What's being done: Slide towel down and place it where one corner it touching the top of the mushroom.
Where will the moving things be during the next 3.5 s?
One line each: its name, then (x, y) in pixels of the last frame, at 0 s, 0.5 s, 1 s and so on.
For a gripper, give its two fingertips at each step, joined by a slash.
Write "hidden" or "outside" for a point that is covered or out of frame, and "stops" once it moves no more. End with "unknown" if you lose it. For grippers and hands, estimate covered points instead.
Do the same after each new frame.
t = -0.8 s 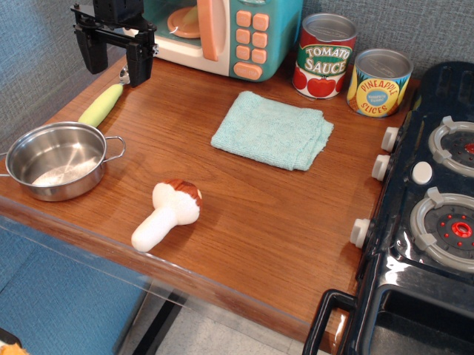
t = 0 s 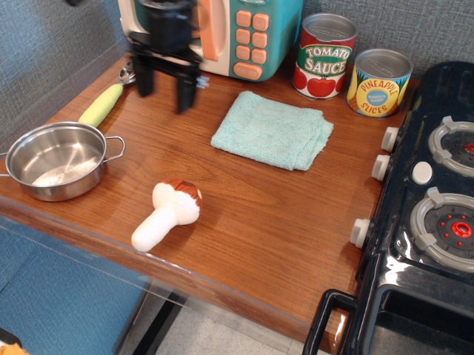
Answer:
light blue towel: (272, 131) (272, 131) (272, 131) (268, 159) (265, 188) (268, 213) stops
black robot gripper: (145, 95)/(184, 112) (240, 94)/(279, 115) (257, 117)/(299, 135) (251, 148)/(294, 169) (245, 179)/(288, 203) (246, 201)/(289, 229) (258, 183)/(307, 213) (256, 161)/(308, 190)

